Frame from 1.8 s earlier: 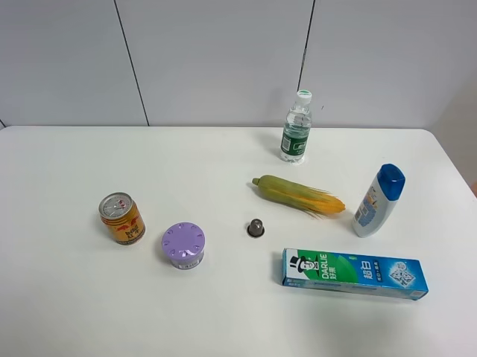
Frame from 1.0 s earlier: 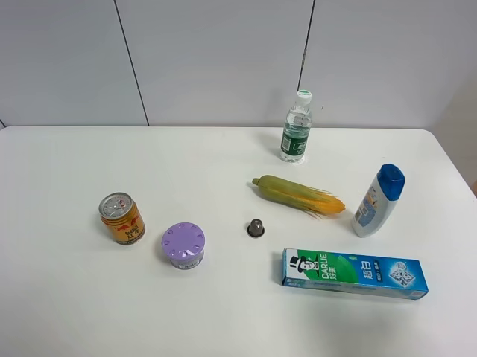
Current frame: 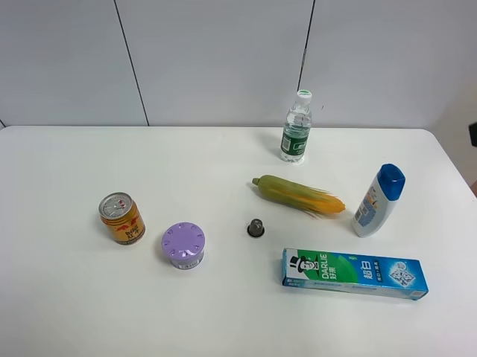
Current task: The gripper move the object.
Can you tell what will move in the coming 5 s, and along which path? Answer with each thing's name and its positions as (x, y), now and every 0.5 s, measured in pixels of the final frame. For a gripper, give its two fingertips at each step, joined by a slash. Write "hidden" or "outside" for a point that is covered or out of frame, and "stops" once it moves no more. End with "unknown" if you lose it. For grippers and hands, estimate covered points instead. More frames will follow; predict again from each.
corn cob with green husk: (298, 196) (298, 196) (298, 196) (298, 196) (298, 196) (298, 196) (298, 196) (298, 196) (299, 186) (285, 145) (242, 138)
black robot gripper: (473, 145)/(470, 129) (385, 111)/(379, 101) (346, 151)/(341, 144) (316, 185)/(315, 179) (299, 202)/(304, 189) (292, 211)/(300, 185) (283, 216)/(295, 186) (286, 212)/(293, 190) (287, 199)/(294, 179) (266, 157)/(282, 139) (226, 142)/(248, 133)

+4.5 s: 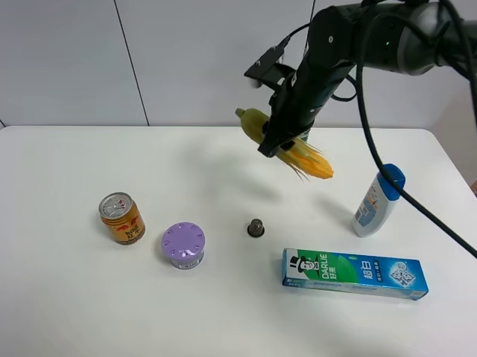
corn cob with green husk: (284, 144) (241, 138) (198, 132) (168, 150) (144, 188) (122, 232) (110, 265) (113, 281) (118, 288) (122, 293) (123, 296)
black robot gripper: (265, 155)/(282, 138) (224, 141)/(246, 133) (183, 126)/(211, 128) (151, 159)/(169, 144) (129, 206)/(141, 184) (109, 257)/(117, 229) (97, 295)/(101, 263) (94, 312)/(100, 279) (96, 319)/(101, 286) (102, 320)/(101, 289) (78, 290)/(84, 271)

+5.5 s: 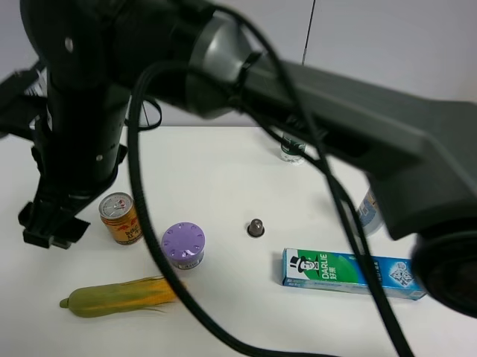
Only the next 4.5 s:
black robot gripper: (37, 244)/(61, 242) (144, 101)/(152, 100) (272, 55)/(273, 50) (364, 22)/(360, 14) outside outside outside outside outside outside

